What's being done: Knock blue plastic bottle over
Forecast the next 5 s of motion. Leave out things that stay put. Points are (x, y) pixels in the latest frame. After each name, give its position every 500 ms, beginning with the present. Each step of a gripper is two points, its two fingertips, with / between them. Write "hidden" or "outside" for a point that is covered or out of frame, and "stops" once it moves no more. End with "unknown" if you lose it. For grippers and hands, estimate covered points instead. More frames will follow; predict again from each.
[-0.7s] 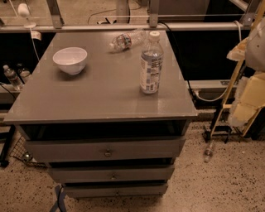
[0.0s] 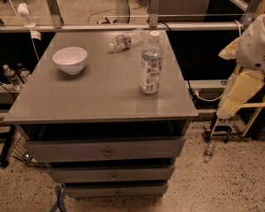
robot gripper with yellow fingers: (222, 116)/(219, 55) (207, 105)/(208, 52) (193, 93)/(197, 49) (180, 85)/(186, 47) (171, 82)/(175, 46) (162, 81)/(164, 45) (154, 78)/(158, 44) (148, 75)/(153, 45) (145, 70)/(151, 46) (144, 67)/(149, 46) (143, 70)/(147, 49)

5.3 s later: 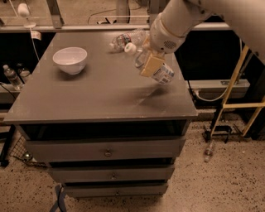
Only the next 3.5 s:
clear plastic bottle with blue and white label: (152, 65) (151, 71) (150, 75) (150, 75) (152, 82) (153, 90) stops
robot gripper with yellow fingers: (142, 75)/(145, 54) (145, 82)/(146, 62) (146, 88)/(147, 68) (146, 88)/(147, 68) (149, 93)/(147, 64) (154, 98)/(147, 60) (161, 95)/(154, 57) (167, 94)/(159, 55)

